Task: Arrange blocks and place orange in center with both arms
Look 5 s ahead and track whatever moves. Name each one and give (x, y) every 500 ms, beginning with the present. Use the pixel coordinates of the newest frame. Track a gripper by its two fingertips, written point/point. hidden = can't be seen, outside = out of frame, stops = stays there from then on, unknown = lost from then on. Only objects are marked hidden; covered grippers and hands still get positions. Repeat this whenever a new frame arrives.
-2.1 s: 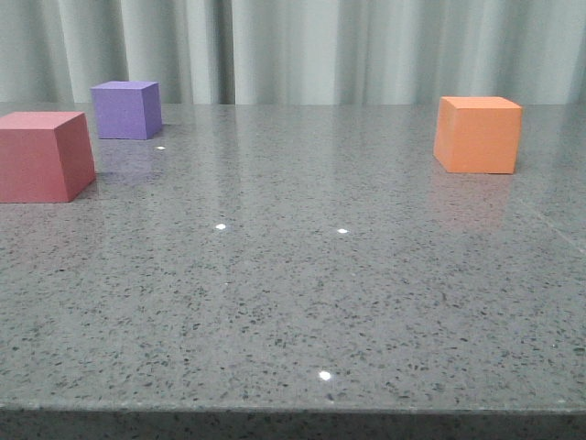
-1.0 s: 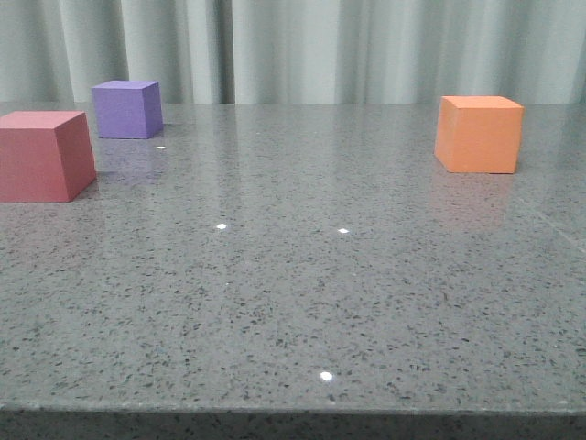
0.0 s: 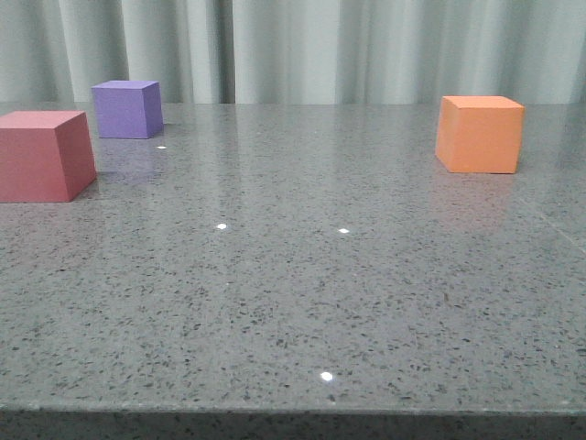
orange block: (480, 134) (480, 134) (480, 134) (459, 114) (387, 107) (290, 118) (268, 125) (266, 130) stops
right gripper: outside (464, 49)/(556, 55) (449, 100)/(533, 100) (427, 105)/(504, 99) (355, 97)/(427, 90) (259, 108)/(325, 107) (235, 71)/(311, 76) (231, 31)/(318, 42) outside outside outside

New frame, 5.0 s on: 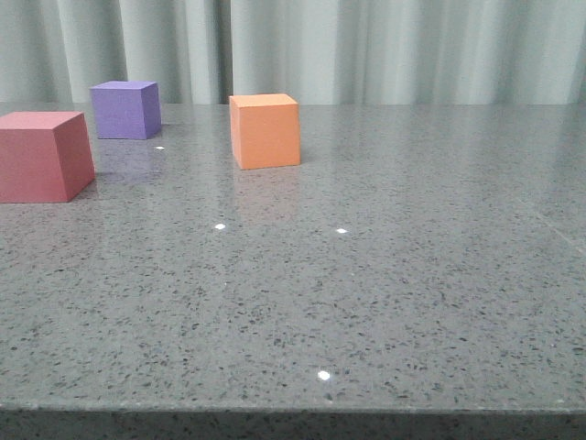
left gripper: outside outside outside outside outside outside outside outside (207, 19)/(312, 5) (212, 48)/(313, 37) (220, 96)/(314, 89)

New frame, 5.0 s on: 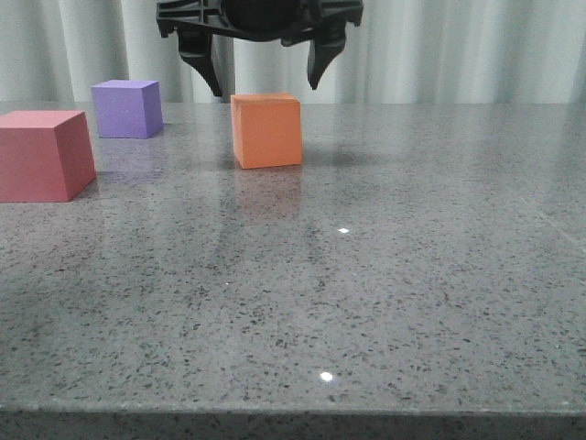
orange block: (266, 130) (266, 130) (270, 121) (172, 65) (73, 9) (81, 61) (88, 108) (92, 127) stops
left gripper: (220, 96)/(314, 89) (227, 129)/(316, 126) (237, 117)/(303, 115) outside outside outside (47, 95)/(117, 105) (49, 114)/(125, 126) (40, 118)/(138, 131) outside outside

